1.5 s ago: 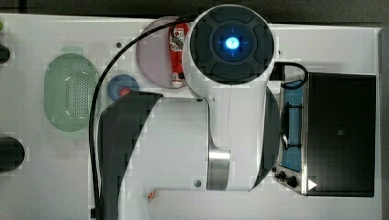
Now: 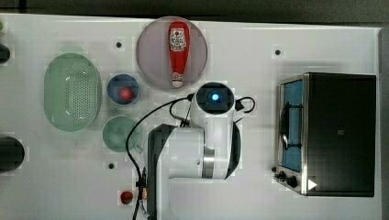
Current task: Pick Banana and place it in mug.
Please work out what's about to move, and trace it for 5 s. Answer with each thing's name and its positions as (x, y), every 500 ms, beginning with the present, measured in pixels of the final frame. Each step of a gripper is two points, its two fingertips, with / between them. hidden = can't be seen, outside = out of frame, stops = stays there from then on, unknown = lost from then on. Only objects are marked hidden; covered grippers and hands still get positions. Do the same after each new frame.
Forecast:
gripper: (218, 143)/(190, 136) (216, 133)/(190, 135) (216, 132)/(193, 137) (221, 130)/(204, 133) (212, 132)/(201, 135) (219, 129)/(206, 131) (209, 127)/(192, 129) (157, 142)/(140, 143) (129, 142)/(114, 142) (124, 142)/(111, 143) (132, 147)/(108, 147)

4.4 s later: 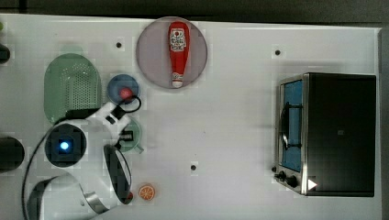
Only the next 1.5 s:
gripper: (121, 137)/(108, 137) (129, 145)/(109, 146) (139, 138)/(110, 137) (172, 130)/(137, 122)

